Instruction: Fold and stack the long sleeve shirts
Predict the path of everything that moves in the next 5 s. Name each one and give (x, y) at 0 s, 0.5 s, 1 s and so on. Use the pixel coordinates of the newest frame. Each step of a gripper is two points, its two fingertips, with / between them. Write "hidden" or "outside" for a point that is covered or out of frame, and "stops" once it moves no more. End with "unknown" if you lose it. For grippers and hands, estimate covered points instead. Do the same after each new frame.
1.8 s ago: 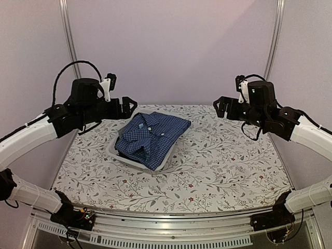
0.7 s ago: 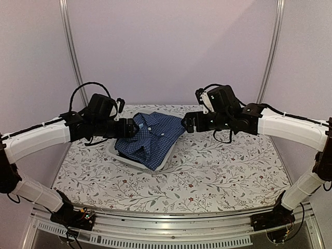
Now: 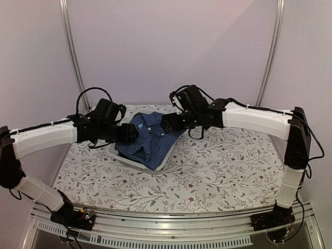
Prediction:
blue checked shirt: (151, 137) (149, 139) (150, 130) (163, 103) (219, 103) (233, 147) (232, 158) stops
white plastic basket: (146, 141) (146, 141) (146, 141) (146, 141) (146, 141) (146, 141) (146, 141) (136, 136) (120, 125) (107, 117) (97, 116)
grey shirt: hidden hidden hidden (150, 139) (150, 139) (150, 139) (150, 139) (140, 134) (121, 123) (105, 113) (97, 111)
robot's left gripper: (123, 136)/(138, 135) (116, 130)/(130, 128) (110, 125)/(124, 122) (116, 126)/(127, 124) (126, 129)/(136, 128) (153, 131)/(163, 132) (183, 143)/(193, 145) (176, 142)/(186, 143) (134, 127)/(143, 126) (129, 119)/(137, 117) (120, 112)/(128, 110)
robot's right gripper: (161, 126)/(181, 121) (138, 135)/(156, 127) (148, 128)/(149, 128) (177, 79)/(177, 79) (225, 47)/(226, 47) (220, 150)/(221, 150) (211, 164)/(228, 163) (215, 149)/(236, 151) (212, 149)/(232, 150) (210, 149)/(230, 150) (208, 151)/(228, 152)

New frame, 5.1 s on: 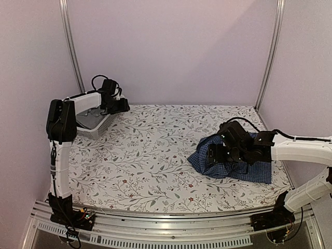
blue checked shirt: (232, 158) (232, 158) (232, 158) (232, 155) (215, 146) (190, 131) (179, 122) (179, 122) (177, 134) (164, 159) (157, 169)
robot's left gripper: (121, 111)/(130, 109) (154, 120)/(164, 120) (185, 151)/(194, 154) (194, 156)/(195, 156) (188, 155)/(188, 155) (179, 130)/(186, 136) (143, 96)/(152, 103) (154, 115)/(159, 119) (153, 89)/(153, 89) (142, 101)/(142, 101) (131, 128)/(131, 128)
robot's right gripper: (207, 153)/(227, 153) (210, 161)/(230, 158) (217, 158)/(226, 158) (218, 139)/(219, 139) (192, 90)/(193, 90) (170, 73)/(170, 72) (179, 59)/(179, 59) (180, 60)/(180, 59) (190, 73)/(192, 72) (192, 97)/(203, 98) (187, 162)/(200, 161)

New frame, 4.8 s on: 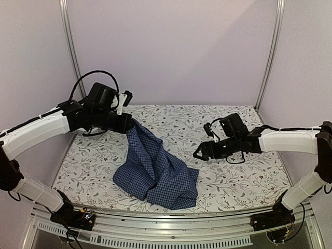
blue checked shirt: (157, 172) (157, 162) (157, 151) (156, 107) (174, 79) (186, 103) (185, 166) stops
robot's left gripper: (133, 125)/(133, 125) (131, 129)/(131, 129) (126, 109)/(126, 109) (103, 50)/(103, 50) (86, 12)/(86, 12) (121, 46)/(121, 46) (132, 119)/(141, 120) (150, 128)/(159, 129) (162, 150)/(169, 151) (160, 156)/(167, 157) (146, 150)/(153, 150)
robot's right gripper: (193, 155)/(206, 154) (177, 163)/(189, 162) (188, 141)/(188, 141) (214, 56)/(214, 56) outside (244, 28)/(244, 28) (230, 108)/(243, 109) (219, 133)/(228, 135) (230, 145)/(234, 147) (238, 137)/(243, 140) (247, 123)/(255, 126)

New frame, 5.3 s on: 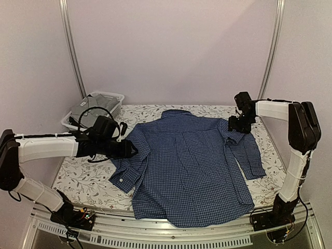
robot's left gripper: (129, 152)/(137, 151) (110, 161)/(119, 158) (108, 162)/(117, 158) (108, 165)/(119, 160) (109, 171)/(120, 167) (112, 174)/(118, 172) (107, 149)/(107, 149) (121, 115)/(121, 115) (164, 130)/(164, 130) (168, 128)/(174, 129) (136, 134)/(142, 133)
robot's right gripper: (230, 130)/(242, 131) (240, 145)/(247, 148) (245, 150)/(253, 155) (251, 135)/(260, 141) (239, 122)/(251, 125) (224, 116)/(237, 118) (214, 111)/(227, 113) (207, 102)/(221, 104) (208, 106)/(222, 107) (201, 124)/(216, 122) (167, 136)/(183, 132)

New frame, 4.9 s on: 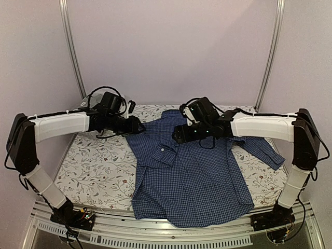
robot's left gripper: (139, 131)/(145, 130) (128, 136)/(134, 134) (127, 137)/(133, 135) (126, 137)/(133, 135) (126, 139)/(132, 137) (125, 140)/(132, 138) (125, 140)/(132, 138) (125, 144)/(131, 142) (118, 139)/(125, 135) (120, 135)/(127, 131) (130, 136)/(131, 136)
robot's right gripper: (172, 136)/(188, 133) (159, 147)/(174, 143) (153, 154)/(167, 148) (154, 156)/(165, 152) (154, 155)/(163, 151) (151, 159)/(163, 154) (155, 157)/(162, 154) (160, 150)/(160, 150) (147, 108)/(147, 108) (141, 103)/(141, 103) (143, 111)/(143, 111)

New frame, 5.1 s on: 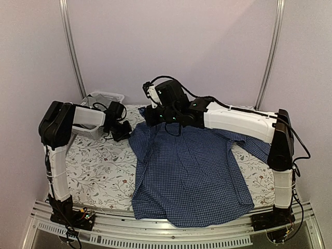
robot's left gripper: (129, 136)/(129, 136) (124, 110)/(124, 110) (135, 104)/(135, 104) (136, 139)/(136, 139) (137, 122)/(137, 122) (135, 121)/(139, 120) (148, 109)/(152, 109) (153, 126)/(155, 126) (153, 122)/(155, 121) (150, 116)/(153, 115) (141, 101)/(147, 99)
robot's right gripper: (144, 114)/(144, 114) (157, 123)/(157, 123) (171, 119)/(171, 119) (178, 144)/(178, 144) (180, 144)/(180, 144) (178, 142)/(178, 142) (178, 144)/(178, 144) (178, 144)/(178, 144) (178, 144)/(178, 144) (175, 137)/(175, 137) (179, 132)/(179, 132)

